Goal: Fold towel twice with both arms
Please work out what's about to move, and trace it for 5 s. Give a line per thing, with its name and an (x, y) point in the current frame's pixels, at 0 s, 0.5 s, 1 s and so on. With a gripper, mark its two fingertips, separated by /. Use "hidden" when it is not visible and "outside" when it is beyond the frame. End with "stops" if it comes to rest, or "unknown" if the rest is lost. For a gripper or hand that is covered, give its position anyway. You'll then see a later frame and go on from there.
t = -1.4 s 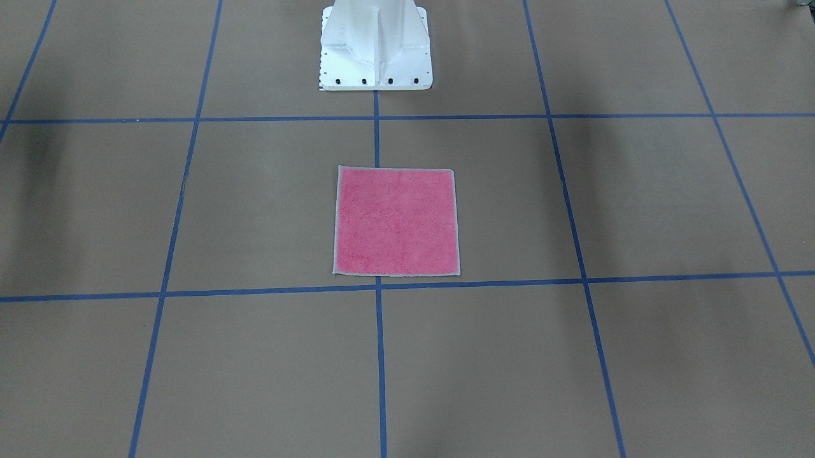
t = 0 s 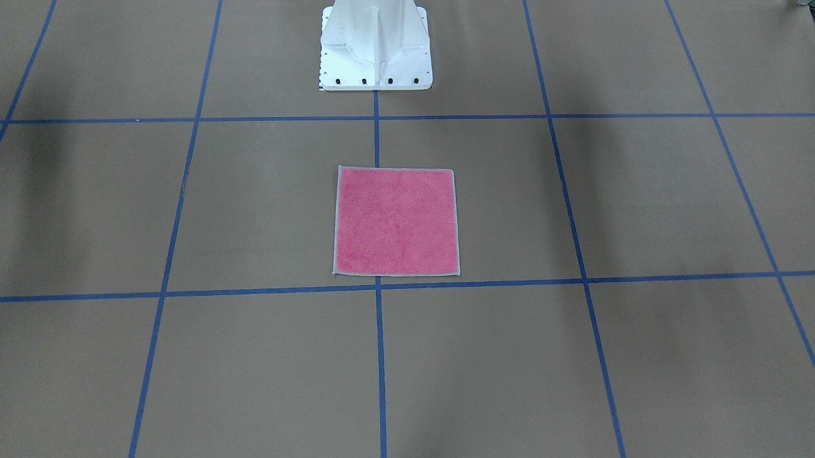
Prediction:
robot's left gripper: outside outside outside outside outside/(814, 159) outside/(802, 165) outside/(797, 168) stops
robot's right gripper: outside outside outside (29, 185)/outside (170, 182)/(125, 177) (301, 163)/(261, 154) (341, 158)/(309, 146) (357, 168)/(332, 155) (363, 174)/(340, 161) (361, 173)/(339, 161) (354, 176)/(338, 166)

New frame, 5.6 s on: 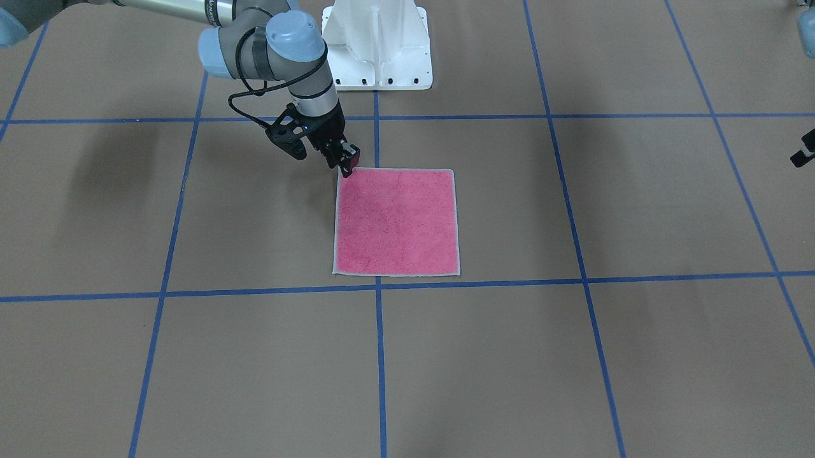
robot's left gripper: outside/(795, 163) outside/(795, 163) outside/(795, 162) outside/(792, 166) (744, 175)/(710, 182) (610, 174)/(579, 187) (505, 158)/(474, 172) (460, 153)/(430, 168) (447, 155)/(424, 168) (442, 160)/(426, 169) (441, 161)/(426, 170)
robot's right gripper: (349, 177)/(335, 168) (349, 176)/(337, 168) (345, 171)/(343, 170) (342, 171)/(341, 171) (332, 168)/(331, 168) stops

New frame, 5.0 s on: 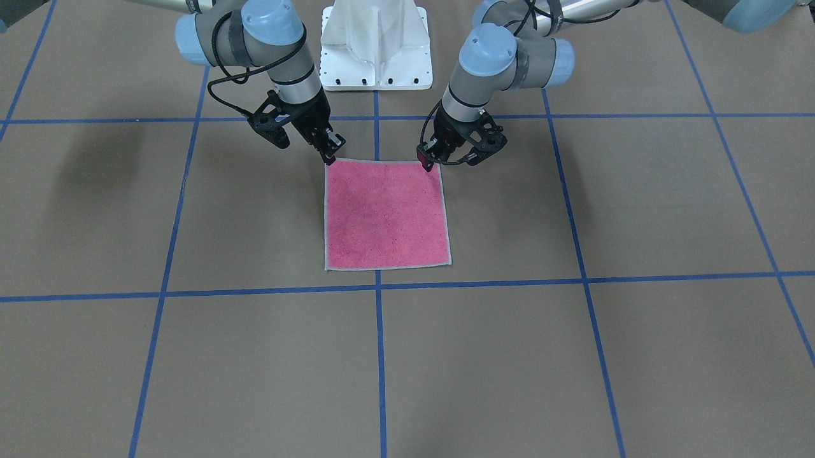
robot's left gripper: (441, 161)/(426, 170) (441, 161)/(427, 169) (441, 161)/(428, 169) (441, 161)/(428, 169) (441, 162)/(430, 168) (434, 164)/(434, 164) (430, 159)/(430, 159) (424, 150)/(424, 150) stops
robot's right gripper: (332, 164)/(331, 163) (332, 164)/(331, 163) (332, 164)/(331, 163) (332, 163)/(331, 163) (332, 163)/(331, 163) (332, 164)/(331, 163) (329, 162)/(329, 161) (325, 153)/(325, 153) stops

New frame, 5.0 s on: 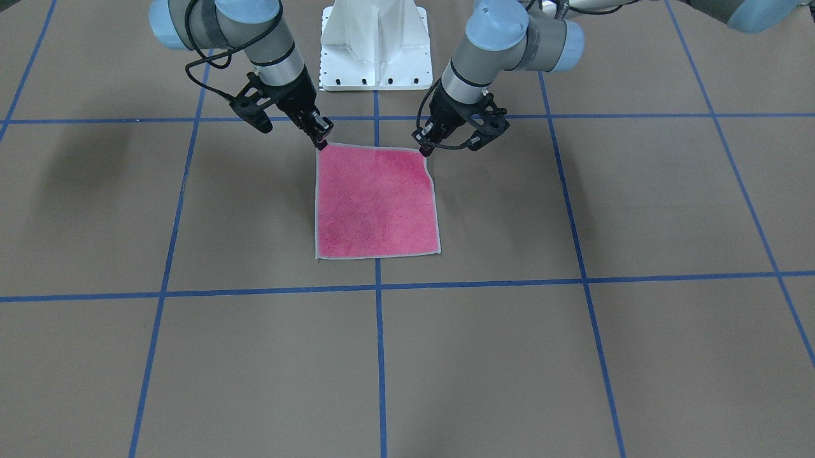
pink and gray towel: (376, 201) (375, 200) (374, 202) (373, 207) (374, 212) (374, 216) (374, 220) (374, 223) (374, 225) stops
robot's left gripper: (424, 154)/(424, 154) (424, 154)/(424, 154) (424, 159)/(424, 159) (421, 183)/(421, 183) (424, 201)/(424, 201) (431, 212)/(431, 212) (430, 222)/(430, 222) (431, 232)/(431, 232) (434, 235)/(434, 235) (436, 237)/(436, 237) (440, 242)/(440, 242)
robot's right gripper: (323, 148)/(323, 148) (324, 146)/(323, 146) (323, 145)/(322, 144) (321, 167)/(320, 167) (325, 188)/(325, 187) (328, 191)/(327, 190) (325, 200)/(325, 200) (326, 218)/(326, 217) (324, 225)/(323, 224) (326, 230)/(326, 229) (325, 233)/(324, 232)

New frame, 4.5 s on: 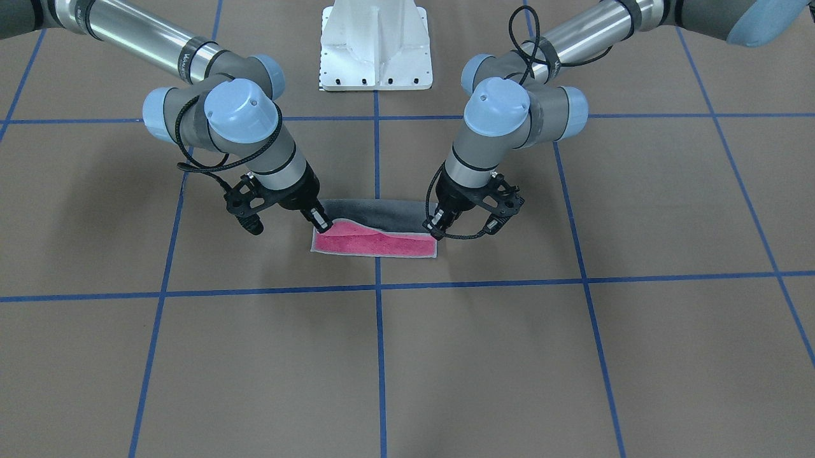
robot's left gripper: (436, 237)/(436, 237) (440, 242)/(440, 242) (440, 250)/(439, 251) (456, 249)/(432, 273) (461, 252)/(435, 276) (459, 251)/(433, 275) (436, 229)/(414, 255) (412, 199)/(391, 227) (373, 180)/(352, 207) (351, 189)/(331, 216) (340, 186)/(322, 211)
robot's right gripper: (326, 230)/(326, 229) (325, 232)/(324, 232) (327, 240)/(317, 227) (330, 246)/(308, 215) (332, 231)/(313, 200) (333, 221)/(318, 190) (303, 244)/(287, 212) (299, 247)/(283, 215) (287, 254)/(270, 222) (261, 261)/(243, 228) (249, 262)/(230, 229)

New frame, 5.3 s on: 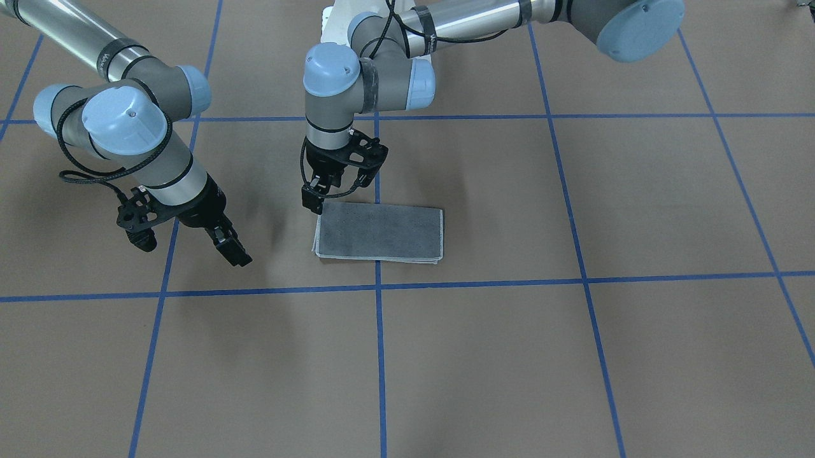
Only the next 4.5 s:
pink and gray towel: (379, 233) (379, 233) (379, 233) (379, 233) (379, 232) (379, 230) (379, 226) (385, 217) (395, 204) (410, 190)
robot's left gripper: (335, 188)/(317, 212) (333, 195)/(317, 218) (332, 196)/(316, 217) (329, 194)/(315, 213) (327, 197)/(318, 211) (323, 204)/(322, 204) (324, 194)/(323, 194) (341, 174)/(340, 174) (371, 150)/(371, 150) (409, 132)/(409, 132)
robot's right gripper: (247, 263)/(228, 230) (243, 264)/(225, 231) (241, 266)/(223, 233) (238, 268)/(220, 235) (236, 270)/(219, 236) (235, 271)/(218, 237) (232, 272)/(215, 238) (228, 275)/(211, 240) stops

